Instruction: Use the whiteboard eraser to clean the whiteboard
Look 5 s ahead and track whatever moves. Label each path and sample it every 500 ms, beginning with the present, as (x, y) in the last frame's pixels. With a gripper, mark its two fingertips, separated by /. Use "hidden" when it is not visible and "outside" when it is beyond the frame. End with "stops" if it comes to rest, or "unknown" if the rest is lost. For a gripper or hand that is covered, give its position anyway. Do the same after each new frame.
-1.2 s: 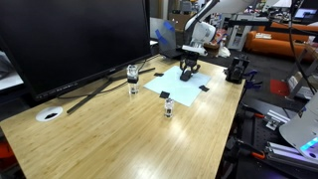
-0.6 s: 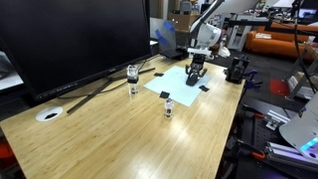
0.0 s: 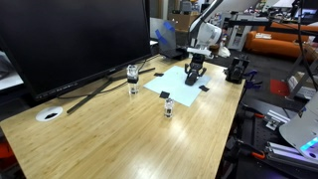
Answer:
black whiteboard eraser: (191, 79) (183, 73) (175, 71) (172, 70) (175, 73) (181, 75) (177, 73) (172, 71) (171, 74) (178, 78) (188, 84)
gripper: (195, 82)/(188, 81) (186, 74)/(179, 72) (178, 74)/(172, 71) (174, 72)/(168, 70) (176, 75)/(170, 73) (185, 79)/(178, 78) (184, 78)/(177, 77) (175, 74)/(169, 72) (175, 77)/(168, 75) (181, 80)/(174, 79) (191, 84)/(184, 84)

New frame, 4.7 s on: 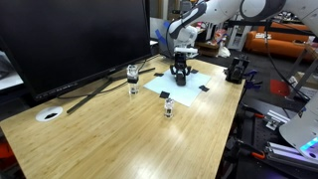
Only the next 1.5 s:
black whiteboard eraser: (180, 80) (192, 86) (198, 90) (199, 91)
gripper: (185, 82)/(178, 81) (195, 86)/(188, 86) (203, 92)/(197, 94) (205, 88)/(195, 91)

